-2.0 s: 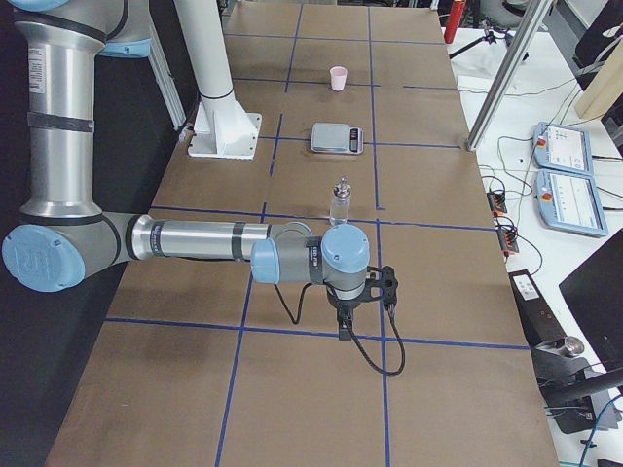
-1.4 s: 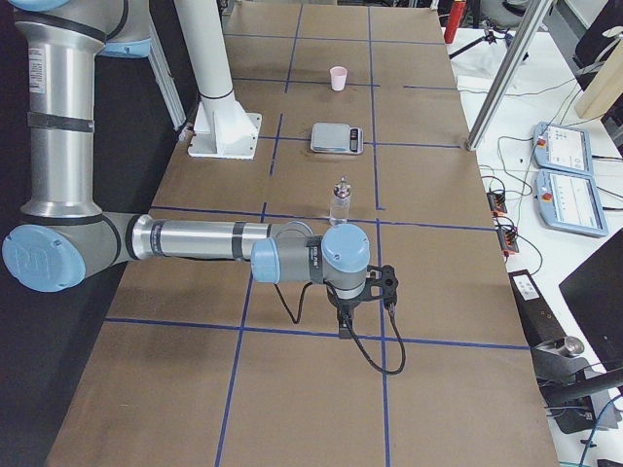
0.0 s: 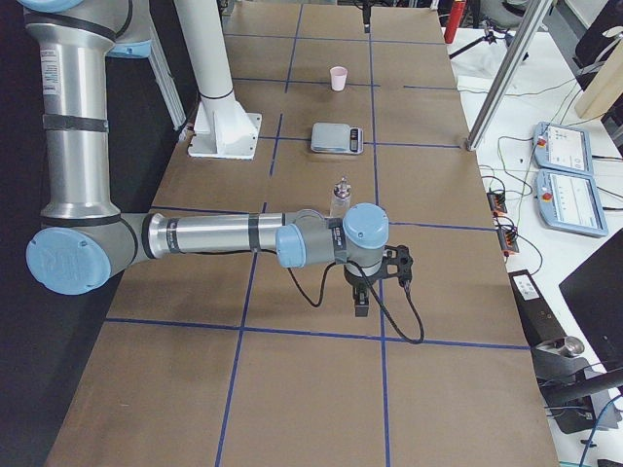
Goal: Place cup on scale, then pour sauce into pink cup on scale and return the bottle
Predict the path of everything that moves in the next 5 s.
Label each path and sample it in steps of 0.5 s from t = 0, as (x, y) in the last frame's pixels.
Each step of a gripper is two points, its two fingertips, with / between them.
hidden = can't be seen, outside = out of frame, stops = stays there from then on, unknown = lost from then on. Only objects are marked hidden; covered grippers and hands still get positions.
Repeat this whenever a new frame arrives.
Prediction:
pink cup: (338, 78) (338, 78) (338, 78) (338, 78) (338, 78) (339, 76) (344, 66) (344, 77) (339, 101) (334, 123) (332, 123)
robot's left gripper: (368, 26)/(367, 33) (349, 45)/(352, 52) (337, 61)/(341, 69) (336, 64)/(340, 73) (335, 68)/(338, 76) (336, 73)/(337, 74) (343, 60)/(343, 61) (341, 70)/(342, 70) (330, 106)/(331, 107) (328, 118)/(329, 119) (327, 120)/(327, 120)
robot's right gripper: (358, 276)/(360, 309) (359, 271)/(360, 303) (360, 266)/(362, 299) (360, 264)/(362, 297) (360, 264)/(362, 296) stops

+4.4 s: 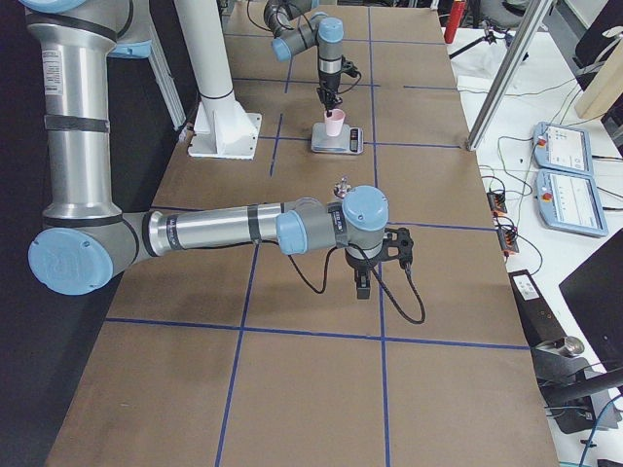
robot's left gripper: (329, 117)/(329, 118) (327, 120)/(328, 120) (326, 119)/(328, 120) (321, 109)/(331, 118) (323, 98)/(333, 107) (337, 79)/(347, 86) (345, 64)/(354, 71) (348, 53)/(354, 60) (352, 40)/(355, 48) (355, 30)/(355, 40) (355, 29)/(355, 39)
robot's right gripper: (360, 259)/(362, 292) (360, 259)/(362, 292) (360, 259)/(362, 291) (360, 258)/(362, 290) (356, 235)/(358, 267) (331, 182)/(329, 210) (312, 160)/(309, 185) (310, 167)/(307, 191) (317, 181)/(316, 203) (324, 186)/(324, 207) (331, 191)/(331, 211)

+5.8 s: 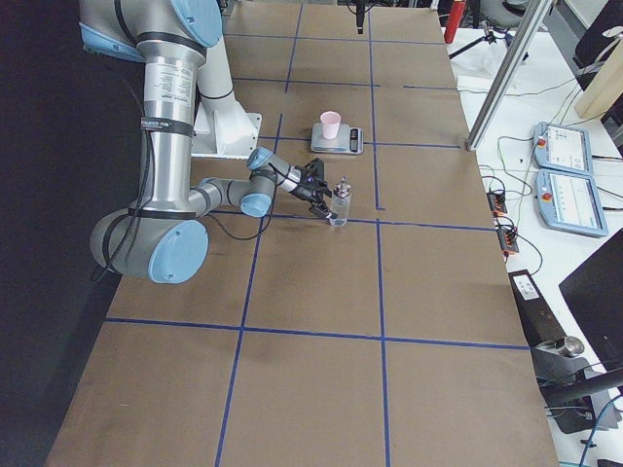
clear glass sauce bottle: (340, 203) (340, 203) (340, 203) (341, 203) (342, 203) (351, 185) (361, 167) (371, 149) (369, 138) (364, 130) (353, 136)
robot's left gripper: (362, 23)/(360, 34) (363, 22)/(361, 33) (362, 21)/(361, 32) (362, 21)/(361, 32) (363, 21)/(362, 32) (363, 20)/(362, 31) (364, 11)/(361, 22) outside stops
robot's right gripper: (336, 198)/(336, 217) (337, 200)/(338, 218) (340, 197)/(341, 216) (343, 197)/(344, 215) (346, 198)/(347, 214) (354, 191)/(356, 204) (364, 174)/(369, 184) (373, 149)/(380, 156) (381, 134)/(388, 135) (364, 134)/(372, 132) (350, 141)/(357, 136)

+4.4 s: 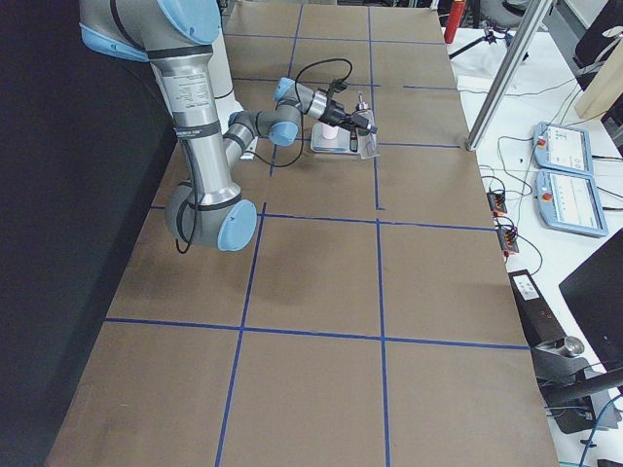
clear glass sauce bottle: (366, 129) (355, 135) (348, 139) (350, 138) (352, 134) (352, 130) (352, 126) (351, 126) (350, 126) (347, 127) (344, 128)
robot's right gripper: (368, 134)/(376, 132) (351, 140)/(358, 136) (351, 144)/(357, 136) (355, 140)/(360, 129) (356, 139)/(361, 125) (356, 135)/(361, 120) (357, 133)/(361, 116) (357, 131)/(361, 115) (354, 132)/(359, 117) (352, 137)/(356, 123) (350, 133)/(355, 123)

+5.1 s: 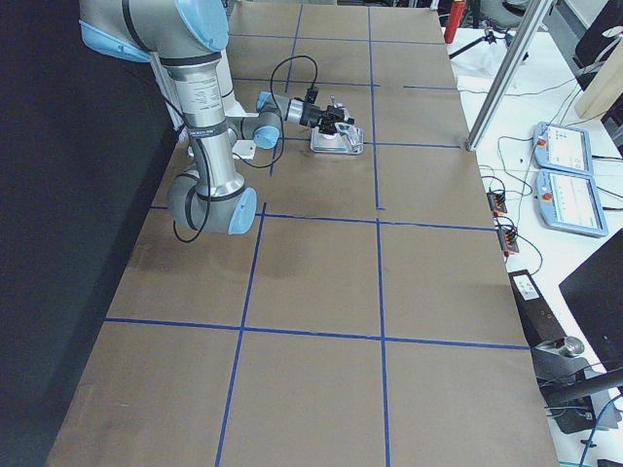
clear glass sauce bottle: (344, 128) (342, 125) (341, 134) (341, 153) (340, 169) (337, 180) (335, 190) (334, 194) stops
robot's right gripper: (349, 132)/(354, 123) (347, 125)/(352, 124) (344, 126)/(348, 132) (346, 147)/(348, 159) (346, 168)/(345, 181) (342, 185)/(341, 197) (341, 188)/(339, 201) (342, 190)/(339, 204) (341, 193)/(339, 206) stops

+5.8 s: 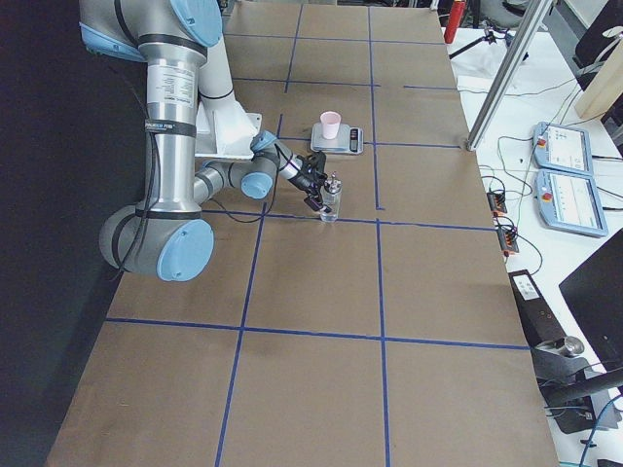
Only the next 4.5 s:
robot's right gripper: (333, 193)/(330, 212) (318, 195)/(314, 213) (293, 178)/(288, 195) (290, 146)/(284, 162) (312, 130)/(312, 147) (343, 152)/(349, 173) (361, 215)/(370, 245) (344, 266)/(352, 299) (342, 275)/(349, 308) (345, 275)/(351, 308)

